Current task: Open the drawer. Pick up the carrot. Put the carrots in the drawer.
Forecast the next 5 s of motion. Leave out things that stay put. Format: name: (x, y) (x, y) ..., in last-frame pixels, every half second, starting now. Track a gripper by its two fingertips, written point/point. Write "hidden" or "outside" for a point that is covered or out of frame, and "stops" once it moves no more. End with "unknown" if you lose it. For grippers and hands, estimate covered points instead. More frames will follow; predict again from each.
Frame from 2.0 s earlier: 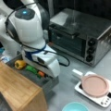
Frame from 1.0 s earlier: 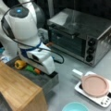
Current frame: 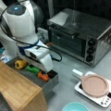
gripper: (43, 73)/(33, 68) (44, 73)/(33, 67) (43, 74)/(34, 66) (43, 71)/(39, 62) (43, 65)/(44, 56) (42, 59)/(47, 50) (43, 56)/(49, 48) (44, 55)/(51, 46) (45, 57)/(53, 47) (44, 59)/(53, 50) (44, 60)/(53, 51)

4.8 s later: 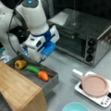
orange toy carrot: (42, 75) (42, 75) (42, 75) (42, 76) (42, 76) (42, 77) (41, 77) (39, 78) (37, 80) (35, 82) (33, 83)
gray drawer: (32, 74) (32, 74) (32, 74) (31, 74) (31, 75) (31, 75) (30, 76) (28, 77) (26, 79) (24, 80) (22, 81)
yellow bell pepper: (20, 65) (20, 65) (20, 65) (20, 65) (20, 65) (20, 65) (19, 66) (18, 66) (16, 68) (14, 69) (13, 70)
green toy vegetable: (32, 69) (32, 69) (32, 69) (32, 69) (31, 70) (31, 70) (30, 71) (29, 72) (27, 73) (25, 74) (24, 75)
gripper: (44, 59)/(53, 50) (44, 60)/(53, 51) (45, 62)/(54, 53) (45, 63)/(54, 54) (44, 65)/(53, 56) (41, 67)/(51, 58) (40, 67)/(51, 59) (39, 68)/(49, 59) (36, 70)/(47, 61) (34, 70)/(45, 62) (33, 70)/(44, 62)

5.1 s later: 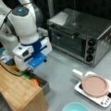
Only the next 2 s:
orange toy carrot: (33, 83) (33, 83) (31, 84) stops
gray drawer: (22, 82) (22, 82) (20, 83) stops
gripper: (33, 71)/(44, 62) (32, 71)/(44, 62) (31, 72)/(43, 63) (36, 64)/(47, 56) (42, 61)/(53, 52)

